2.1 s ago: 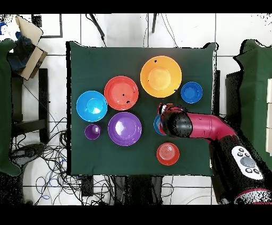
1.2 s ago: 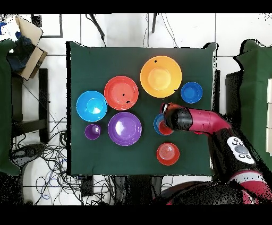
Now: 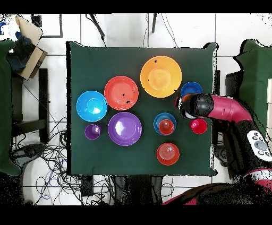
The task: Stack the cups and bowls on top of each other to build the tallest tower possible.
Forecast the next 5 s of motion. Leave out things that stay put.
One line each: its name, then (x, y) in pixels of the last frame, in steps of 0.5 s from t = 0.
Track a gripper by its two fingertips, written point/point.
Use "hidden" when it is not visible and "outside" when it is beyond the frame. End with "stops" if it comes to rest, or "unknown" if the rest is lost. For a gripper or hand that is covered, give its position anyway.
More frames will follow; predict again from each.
gripper: (178, 103)/(186, 104) (173, 98)/(181, 99) (166, 96)/(173, 96) (169, 94)/(176, 94) (172, 94)/(179, 94) (173, 93)/(181, 93) (174, 92)/(182, 92) (178, 88)/(186, 88) stops

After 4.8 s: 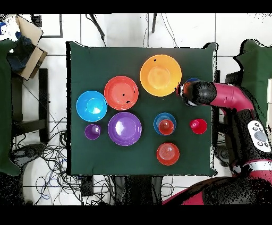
small dark blue bowl: (193, 89) (194, 89) (195, 89) (196, 89) (193, 94) (195, 94) (200, 91) (201, 90) hidden hidden hidden
gripper: (180, 88)/(188, 88) (182, 86)/(190, 86) (183, 87)/(191, 88) (181, 91)/(189, 91) (178, 93)/(184, 94) (181, 92)/(184, 92) (189, 90)/(189, 90) (190, 88)/(190, 88) (186, 95)/(186, 95) (182, 98)/(182, 98) (177, 101)/(177, 101)

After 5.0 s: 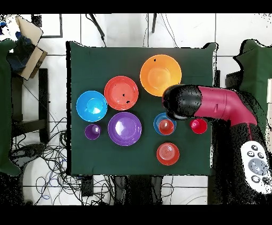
gripper: (177, 101)/(177, 101) (169, 108)/(169, 108) (164, 114)/(164, 114) (160, 114)/(160, 114) (153, 114)/(153, 114) (153, 115)/(153, 115) (159, 115)/(159, 115) (161, 114)/(161, 114) (159, 113)/(159, 113) (158, 110)/(158, 110) (158, 109)/(158, 109)

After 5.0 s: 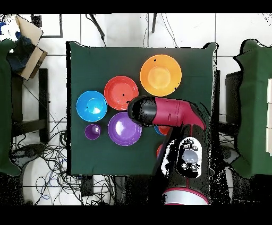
gripper: (158, 109)/(158, 109) (158, 109)/(158, 109) (159, 110)/(159, 110) (159, 111)/(159, 111) (158, 111)/(158, 111) (156, 111)/(156, 111) (154, 116)/(154, 116) (153, 119)/(153, 119) (155, 121)/(155, 121) (156, 122)/(156, 122) (155, 124)/(155, 124)

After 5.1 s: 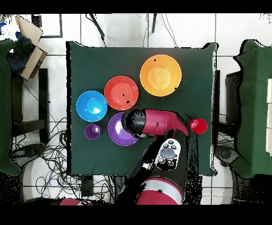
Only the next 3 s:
gripper: (155, 125)/(155, 125) (155, 124)/(155, 124) (156, 125)/(156, 125) (157, 124)/(157, 124) (156, 123)/(159, 124) (157, 123)/(164, 127) (155, 122)/(162, 126)

